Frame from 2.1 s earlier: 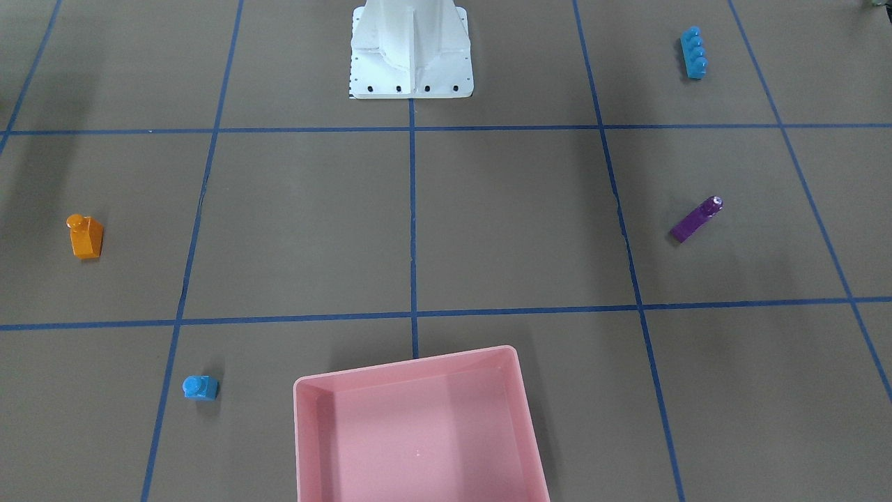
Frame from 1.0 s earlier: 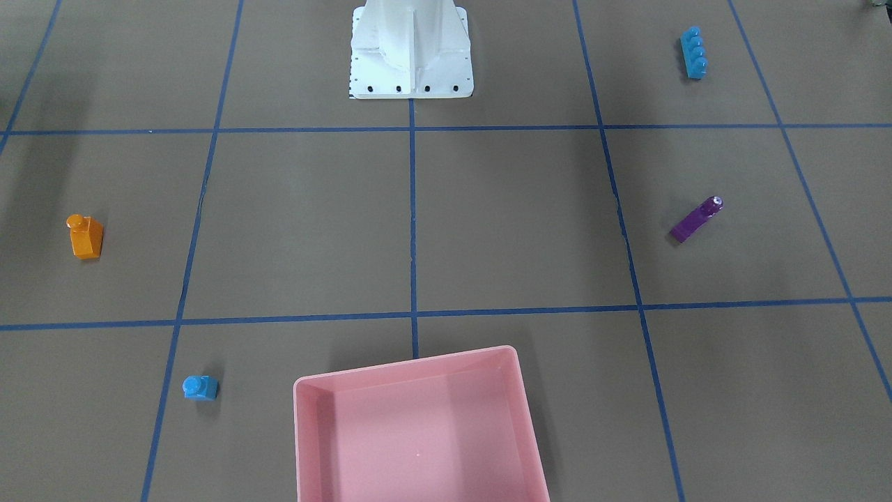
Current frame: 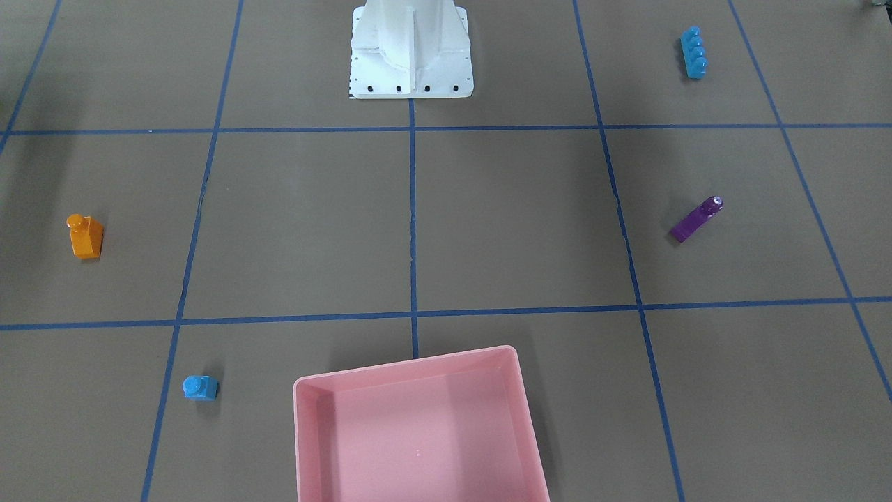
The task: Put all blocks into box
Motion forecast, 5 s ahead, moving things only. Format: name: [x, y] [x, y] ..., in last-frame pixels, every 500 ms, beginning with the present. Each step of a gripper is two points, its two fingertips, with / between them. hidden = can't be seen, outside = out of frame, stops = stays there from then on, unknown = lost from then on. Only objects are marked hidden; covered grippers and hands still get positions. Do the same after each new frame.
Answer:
orange block: [85, 237] [85, 237] [85, 237] [85, 237] [85, 237] [85, 237] [87, 240] [89, 242] [150, 291] [223, 350] [291, 406]
robot's right gripper: outside outside [70, 203]/[14, 213] [106, 220]/[51, 228] [103, 225]/[49, 233] [98, 229]/[52, 237] [96, 231]/[61, 238] [100, 237]/[80, 241] [133, 258]/[111, 264] [221, 307]/[198, 311] [309, 396]/[283, 397]

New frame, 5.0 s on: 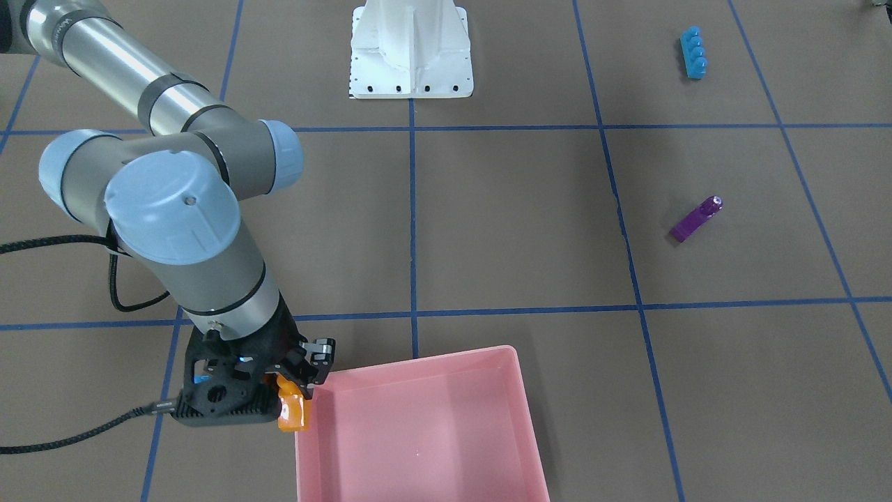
orange block: [290, 404] [308, 420] [324, 429] [337, 428] stops
robot's left gripper: outside outside outside outside outside outside [847, 200]/[794, 170] [773, 210]/[727, 182] [737, 217]/[697, 190] [724, 223]/[687, 196] [714, 221]/[692, 205]
robot's right gripper: [305, 391]/[280, 392] [334, 434]/[308, 434] [335, 436]/[311, 437] [353, 431]/[297, 431] [361, 415]/[289, 417] [290, 361]/[214, 368] [177, 268]/[100, 278] [134, 208]/[59, 219] [130, 200]/[55, 211] stops

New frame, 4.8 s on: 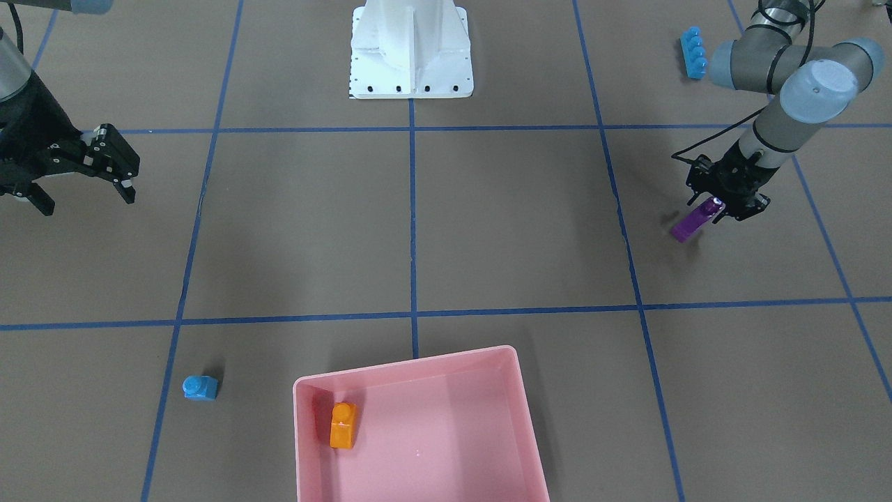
purple block: [695, 219] [694, 217] [692, 215] [681, 222] [613, 281] [544, 342] [504, 381] [495, 396] [486, 411] stops
robot's left gripper: [716, 222]/[690, 203] [712, 220]/[693, 207] [703, 213]/[688, 204] [691, 214]/[672, 208] [628, 236]/[606, 233] [546, 301]/[522, 302] [503, 378]/[479, 383] [506, 387]/[483, 392] [516, 369]/[459, 374] [607, 316]/[548, 308] [645, 285]/[587, 274]
robot's right gripper: [132, 200]/[57, 211] [133, 200]/[58, 211] [134, 200]/[59, 211] [134, 202]/[59, 213] [134, 204]/[59, 215] [135, 212]/[60, 222] [138, 228]/[64, 239] [148, 271]/[78, 282] [164, 304]/[94, 316] [188, 369]/[122, 382] [227, 402]/[166, 411]

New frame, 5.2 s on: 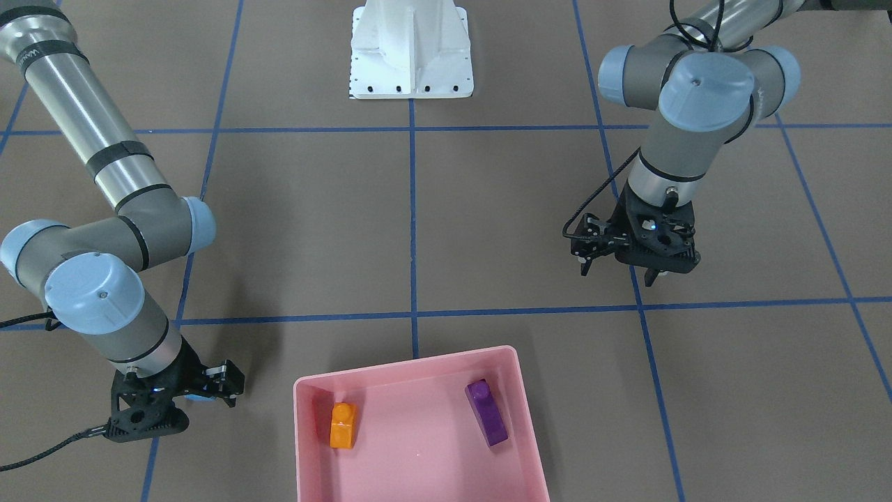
small blue block: [201, 388] [204, 388] [206, 388] [232, 395] [278, 409] [325, 422] [348, 430] hidden hidden [378, 428] [378, 428]
robot's left gripper: [645, 283]/[586, 272] [643, 282]/[585, 272] [643, 282]/[585, 272] [643, 282]/[585, 272] [643, 282]/[585, 272] [643, 282]/[585, 272] [643, 282]/[585, 272] [644, 281]/[586, 271] [663, 245]/[608, 236] [704, 183]/[652, 176] [733, 139]/[684, 137]
robot's right gripper: [231, 403]/[173, 412] [218, 398]/[172, 405] [218, 392]/[187, 397] [233, 395]/[211, 399] [289, 410]/[265, 411] [344, 443]/[318, 441] [378, 434]/[346, 429] [410, 423]/[355, 414] [383, 374]/[314, 369] [273, 305]/[203, 306] [167, 231]/[94, 237]

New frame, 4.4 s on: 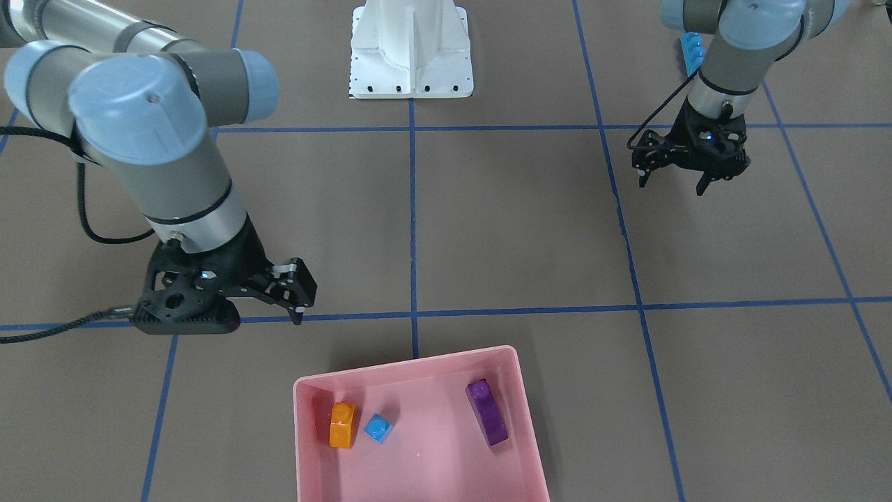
long blue block: [693, 53] [693, 53] [693, 53] [693, 53] [693, 53] [693, 53] [693, 53] [694, 53] [695, 53] [687, 51] [675, 48]
robot's left gripper: [697, 193]/[644, 186] [730, 147]/[680, 143] [741, 103]/[695, 103] [756, 68]/[712, 66] [741, 66]/[701, 61] [718, 64]/[681, 59] [716, 64]/[685, 60] [709, 65]/[689, 62] [707, 65]/[690, 62] [699, 59]/[685, 57] [688, 51]/[674, 48]
robot's right gripper: [296, 319]/[227, 319] [179, 239]/[106, 245] [134, 209]/[59, 218] [131, 198]/[56, 209] stops

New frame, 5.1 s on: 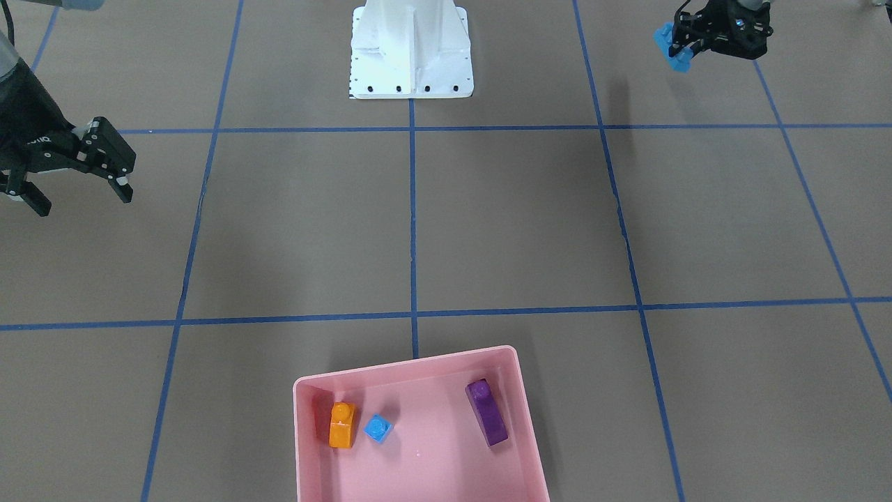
long blue block: [673, 47] [646, 89] [618, 135] [559, 229] [501, 323] [469, 386] [458, 410] [447, 417] [436, 424] stops
robot's left gripper: [685, 58]/[671, 55] [665, 103]/[651, 98] [637, 140]/[622, 133] [591, 202]/[572, 195] [517, 317]/[493, 315] [488, 401]/[463, 405] [475, 406]/[451, 410] [476, 393]/[429, 400] [513, 351]/[450, 345] [636, 289]/[581, 269] [665, 248]/[611, 224]
robot's right gripper: [129, 200]/[53, 212] [94, 200]/[16, 212] outside outside outside outside outside outside outside outside outside

